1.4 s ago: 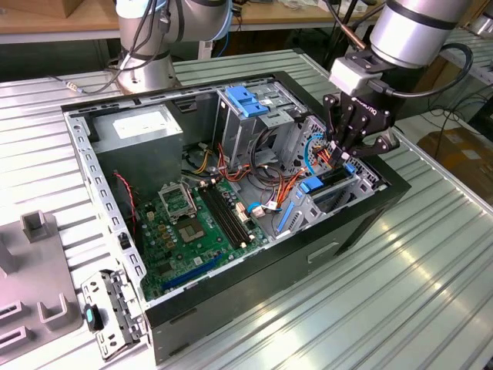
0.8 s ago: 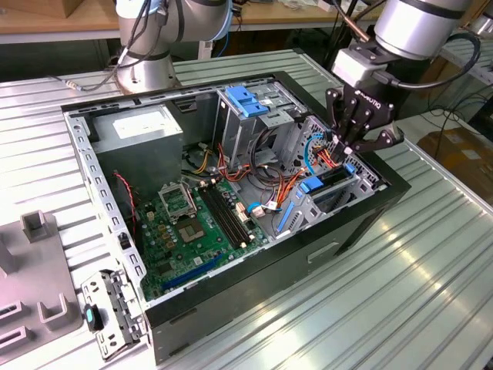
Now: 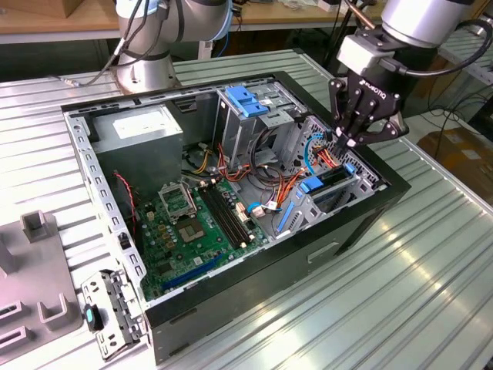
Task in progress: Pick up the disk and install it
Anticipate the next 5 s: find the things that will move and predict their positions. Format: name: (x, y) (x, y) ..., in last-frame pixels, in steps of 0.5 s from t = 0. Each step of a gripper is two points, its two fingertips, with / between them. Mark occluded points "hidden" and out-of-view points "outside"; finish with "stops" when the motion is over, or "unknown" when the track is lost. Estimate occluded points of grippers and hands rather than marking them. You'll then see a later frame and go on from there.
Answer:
gripper: (341, 150)/(342, 151) (343, 144)/(343, 144) (331, 133)/(332, 133) (330, 130)/(330, 130) (329, 128)/(329, 128) (330, 130)/(332, 131) (329, 130)/(335, 134) (327, 135)/(333, 139) (330, 138)/(330, 138) (329, 140)/(330, 140) (326, 140)/(333, 144)

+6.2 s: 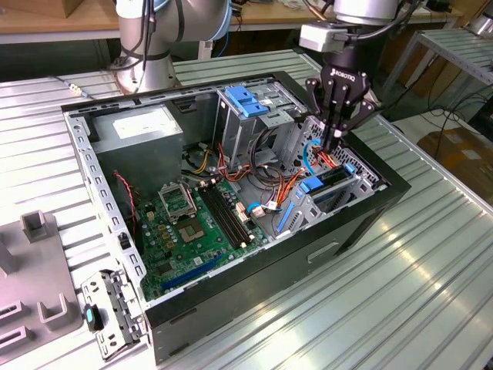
gripper: (329, 145)/(332, 146) (330, 147)/(333, 149) (329, 149)/(332, 151) (327, 152)/(330, 154) (327, 155)/(330, 157) (330, 160)/(333, 162) (330, 161)/(333, 163) stops

